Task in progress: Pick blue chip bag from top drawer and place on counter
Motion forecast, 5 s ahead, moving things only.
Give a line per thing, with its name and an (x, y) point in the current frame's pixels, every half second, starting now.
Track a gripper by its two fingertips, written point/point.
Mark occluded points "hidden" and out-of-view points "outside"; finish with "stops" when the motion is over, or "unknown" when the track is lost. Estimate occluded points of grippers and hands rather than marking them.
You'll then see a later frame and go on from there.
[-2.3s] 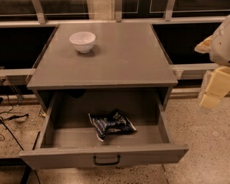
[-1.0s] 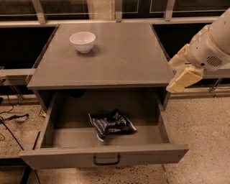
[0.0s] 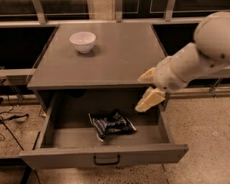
robot gripper: (138, 80)/(136, 110) (136, 77)/(136, 120) (134, 78)/(133, 126) (126, 93)/(123, 124) (121, 100)/(116, 126) (117, 104)/(111, 129) (115, 106)/(109, 129) (114, 110)/(109, 132) (112, 114)/(109, 135) (112, 116)/(109, 132) (112, 118)/(109, 129)

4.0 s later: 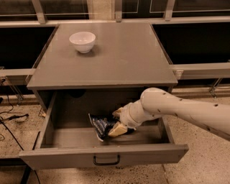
blue chip bag: (111, 125) (112, 125) (112, 125) (113, 125) (114, 121) (116, 114) (118, 103) (119, 88) (123, 69) (124, 56) (122, 49)
robot gripper: (112, 114)/(109, 135) (112, 116)/(109, 132) (112, 118)/(109, 129) (112, 118)/(110, 126) (113, 114)/(111, 122) (116, 106)/(113, 115) (117, 93)/(115, 103) (117, 77)/(115, 88) (121, 57)/(119, 69) (122, 45)/(120, 56) (121, 40)/(118, 50)

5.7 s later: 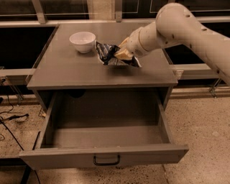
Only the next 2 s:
blue chip bag: (117, 56) (116, 58) (116, 60) stops
robot gripper: (118, 47)/(114, 55) (118, 50)/(114, 58) (117, 52)/(113, 60) (117, 54)/(112, 64) (116, 52)/(110, 70)

